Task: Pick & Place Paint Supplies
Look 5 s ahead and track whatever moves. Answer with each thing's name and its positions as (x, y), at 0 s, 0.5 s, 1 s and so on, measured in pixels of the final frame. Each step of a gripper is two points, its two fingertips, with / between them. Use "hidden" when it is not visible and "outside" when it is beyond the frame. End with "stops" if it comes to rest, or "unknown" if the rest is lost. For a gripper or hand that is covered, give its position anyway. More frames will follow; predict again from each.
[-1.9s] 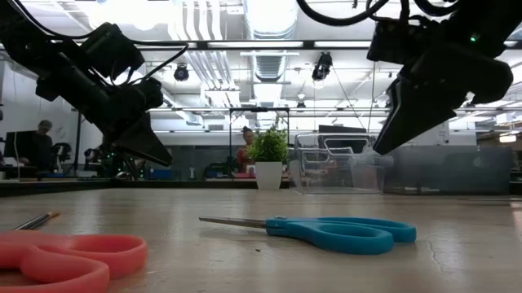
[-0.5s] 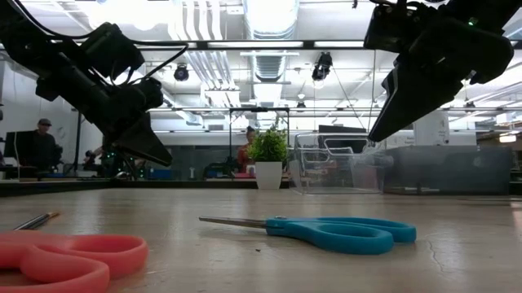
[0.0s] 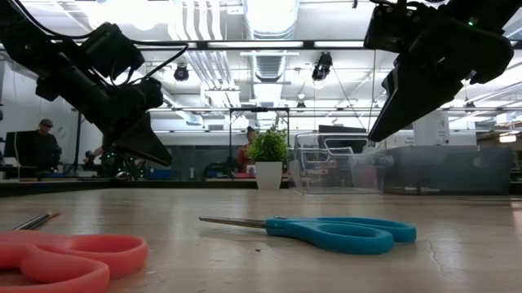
robot's left gripper: (169, 164)/(170, 160) (168, 165)/(171, 159) (159, 170)/(169, 156) (138, 167)/(152, 152) (93, 147)/(113, 134) (40, 175)/(73, 163) (29, 200)/(68, 193) (39, 213)/(78, 205) (38, 219)/(76, 212) (28, 220)/(69, 216) (29, 221)/(55, 219)
robot's right gripper: (374, 139)/(372, 139) (374, 139)/(372, 139) (374, 140)/(372, 140) (375, 140)/(373, 140) (370, 138)/(369, 138) (364, 132)/(363, 133) stops

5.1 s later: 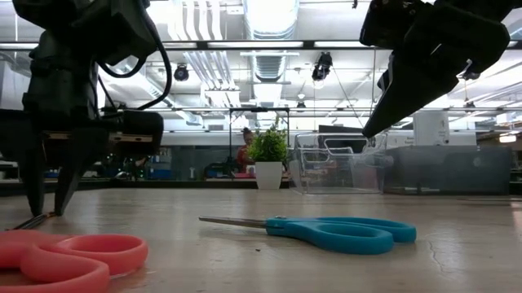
black-handled paintbrush: (21, 226) (16, 224) (31, 222) (108, 214) (150, 212) (149, 212) (148, 212) (148, 212) (150, 212) (150, 212) (143, 212)
coral red scissors: (55, 257) (52, 255) (63, 252) (124, 240) (118, 235) (107, 234) (100, 234) (100, 234) (100, 234) (100, 234) (124, 235)
robot's left gripper: (33, 220)/(52, 219) (39, 220)/(47, 219) (56, 216)/(63, 215) (130, 203)/(135, 201) (177, 200)/(181, 198) (176, 177)/(180, 175) (158, 183)/(181, 170) (162, 194)/(181, 184) (168, 206)/(186, 197) (166, 207)/(184, 198) (173, 204)/(174, 204)
robot's right gripper: (367, 134)/(366, 135) (368, 134)/(366, 135) (368, 134)/(366, 135) (367, 134)/(366, 135) (367, 133)/(365, 134) (365, 131)/(363, 133) (364, 131)/(363, 132) (363, 129)/(361, 131) (361, 127)/(359, 129) stops

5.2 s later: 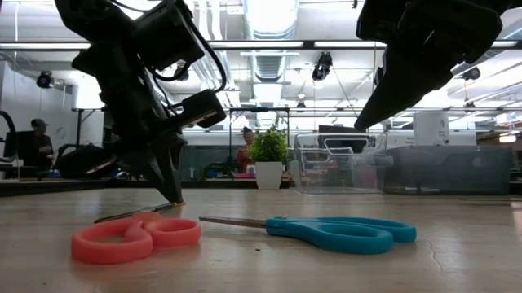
black-handled paintbrush: (139, 212) (195, 207) (251, 201) (299, 197) (321, 203) (342, 208) stops
robot's left gripper: (174, 203)/(174, 203) (198, 184)/(198, 184) (232, 179)/(232, 179) (292, 185)/(292, 185) (311, 185)/(312, 185) (305, 193)/(310, 189) (299, 197)/(314, 184) (259, 162)/(275, 152) (248, 123)/(255, 118) (232, 75)/(234, 71) (181, 41)/(179, 36)

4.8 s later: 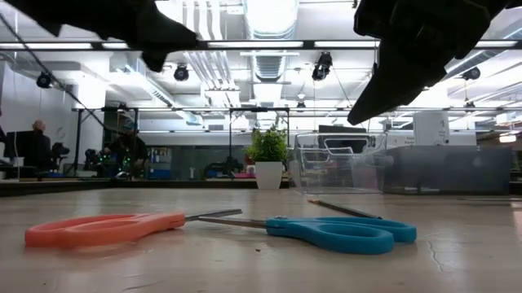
robot's left gripper: (200, 45)/(198, 40) (168, 42)/(165, 37) (165, 56)/(162, 51) (165, 56)/(162, 52) (165, 56)/(162, 52) (163, 63)/(161, 59) (158, 80)/(155, 76) (158, 80)/(155, 76) (157, 80)/(155, 76) (156, 82)/(154, 78) (155, 87)/(152, 83)
robot's right gripper: (351, 119)/(351, 122) (351, 120)/(351, 122) (351, 119)/(351, 122) (351, 119)/(351, 122) (352, 120)/(351, 123) (390, 124)/(384, 131) (380, 113)/(375, 122) (378, 112)/(376, 122) (355, 106)/(353, 115) (310, 122)/(316, 131) (313, 155)/(322, 157)

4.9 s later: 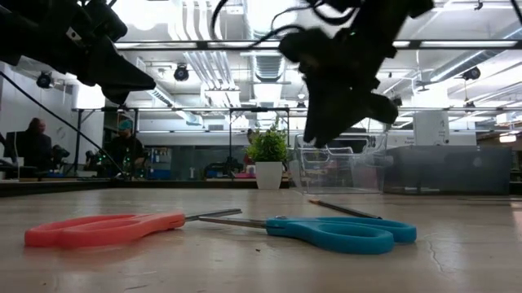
black-handled paintbrush: (344, 209) (344, 209) (344, 209) (344, 209) (344, 209) (344, 209) (344, 209) (344, 209) (344, 209) (348, 209) (356, 208)
robot's left gripper: (155, 86)/(152, 83) (154, 88)/(152, 85) (153, 89)/(151, 86) (153, 89)/(151, 86) (153, 89)/(151, 86) (153, 89)/(151, 86) (151, 94)/(149, 91) (150, 98)/(147, 95) stops
robot's right gripper: (307, 141)/(315, 146) (306, 172)/(315, 171) (298, 180)/(314, 178) (302, 197)/(323, 193) (303, 203)/(324, 199) (295, 195)/(316, 193) (296, 180)/(317, 185) (298, 199)/(319, 200) (306, 204)/(327, 204) (307, 205)/(326, 204) (307, 204)/(309, 204)

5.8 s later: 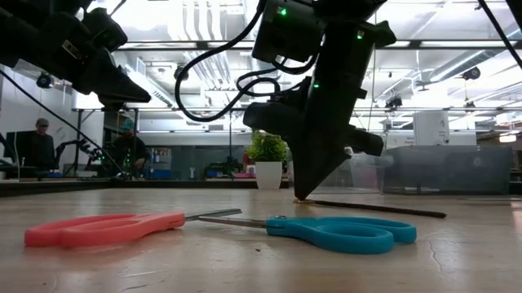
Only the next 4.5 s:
robot's right gripper: (300, 196)/(300, 196) (298, 191)/(298, 191) (305, 186)/(305, 186) (293, 187)/(305, 188) (298, 202)/(309, 201) (308, 209)/(312, 208) (312, 208)/(312, 208) (310, 207)/(310, 207) (303, 208)/(312, 208) (316, 203)/(324, 203)

